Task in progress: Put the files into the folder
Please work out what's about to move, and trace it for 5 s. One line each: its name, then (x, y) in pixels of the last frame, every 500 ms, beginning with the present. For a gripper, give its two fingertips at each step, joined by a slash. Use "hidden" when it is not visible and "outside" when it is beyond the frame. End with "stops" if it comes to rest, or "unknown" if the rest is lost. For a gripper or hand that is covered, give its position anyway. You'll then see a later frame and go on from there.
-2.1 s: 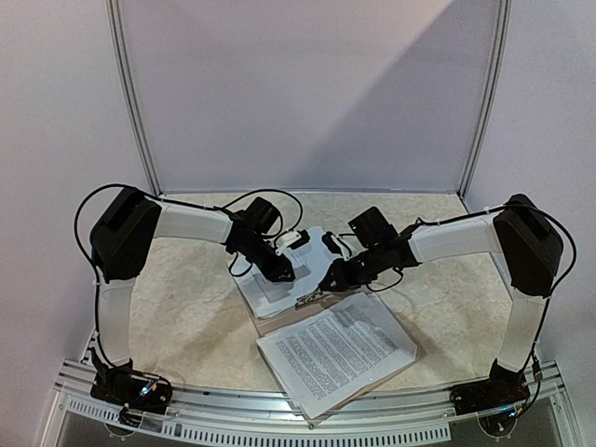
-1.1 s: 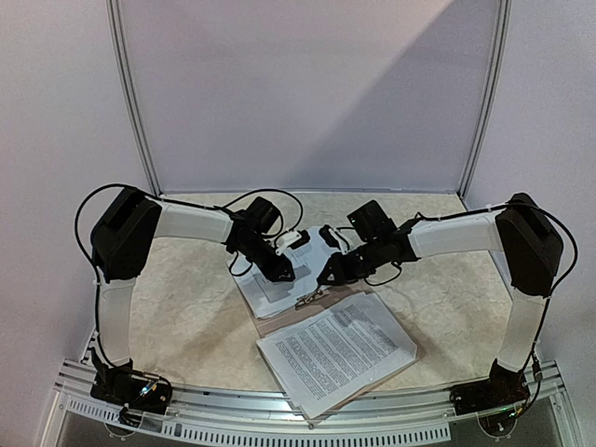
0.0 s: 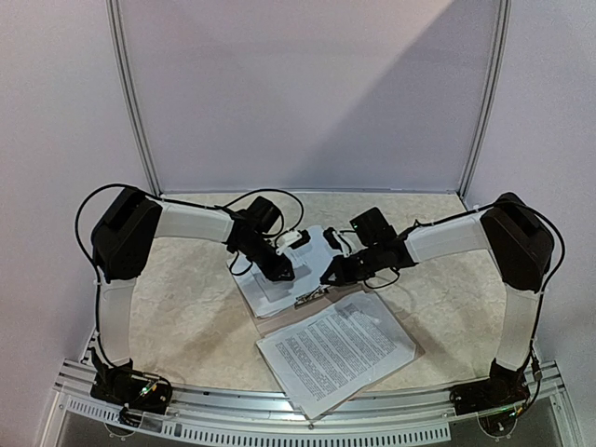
robot's right gripper: (324, 283)/(324, 283) (327, 289)/(327, 289) (328, 293)/(329, 293) (328, 294)/(328, 294) (329, 295)/(329, 295) (330, 293)/(330, 293) (328, 294)/(328, 294) (328, 295)/(329, 294) (330, 291)/(330, 291) (331, 292)/(332, 292) (336, 307)/(346, 299)

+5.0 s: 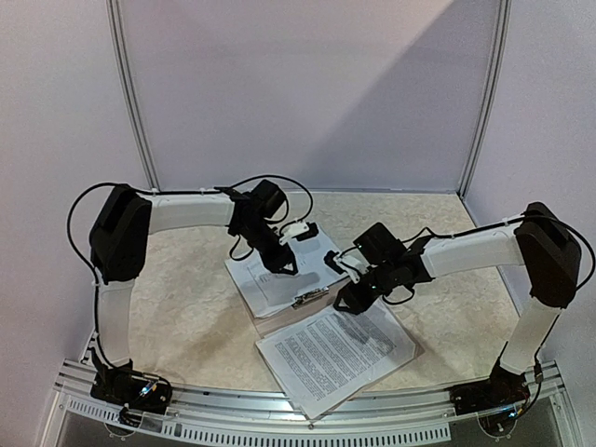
brown folder with metal clip: (316, 318) (309, 315) (302, 311) (317, 291) (332, 303) (334, 311) (336, 313) (337, 316) (337, 318) stops
stack of white papers: (290, 271) (302, 265) (314, 259) (350, 250) (385, 281) (388, 286) (388, 289) (388, 292) (388, 293) (388, 292) (386, 288)
robot's left gripper: (292, 264)/(296, 274) (232, 267)/(237, 284) (214, 309)/(217, 326) (214, 290)/(219, 306) (212, 267)/(219, 279) (217, 289)/(220, 298) (229, 297)/(230, 301) (229, 291)/(231, 297) (219, 316)/(219, 328) (225, 331)/(224, 344) (226, 330)/(225, 343)
robot's right gripper: (335, 308)/(345, 298) (311, 302)/(313, 285) (302, 300)/(303, 288) (334, 262)/(339, 257) (339, 292)/(347, 289) (334, 295)/(342, 291) (347, 330)/(349, 330) (350, 340)/(352, 340) (351, 278)/(363, 276) (345, 296)/(354, 290) (342, 298)/(348, 294)

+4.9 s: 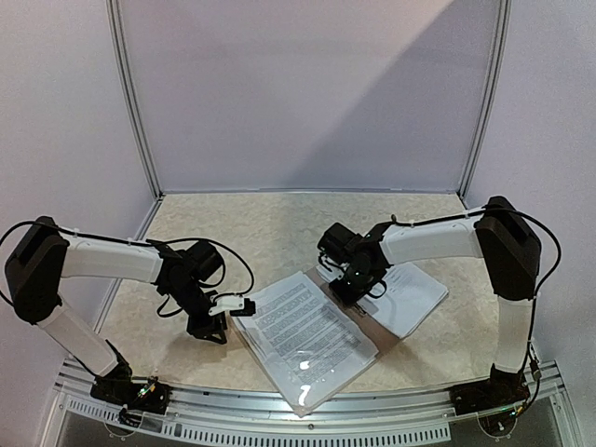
brown folder with metal clip: (337, 322) (338, 318) (342, 310) (351, 296) (354, 293) (360, 296) (364, 290) (365, 285) (353, 289) (333, 302) (333, 302)
stack of white papers: (386, 288) (388, 287) (394, 285) (405, 281) (407, 282) (409, 286) (412, 285) (404, 287) (378, 295) hidden hidden
robot's left gripper: (226, 330)/(225, 343) (225, 326)/(225, 340) (221, 280)/(226, 294) (236, 280)/(242, 288) (263, 299)/(265, 300) (272, 294)/(274, 297) (276, 287)/(277, 290) (298, 247)/(294, 257) (326, 234)/(321, 248) (329, 266)/(330, 281) (197, 212)/(215, 230)
robot's right gripper: (343, 299)/(349, 295) (342, 295)/(344, 293) (353, 282)/(355, 281) (365, 271)/(367, 271) (362, 272)/(364, 272) (357, 272)/(369, 272) (448, 259)/(450, 259) (443, 272)/(443, 272) (398, 283)/(399, 283) (395, 285)/(398, 286) (432, 253)/(463, 255)

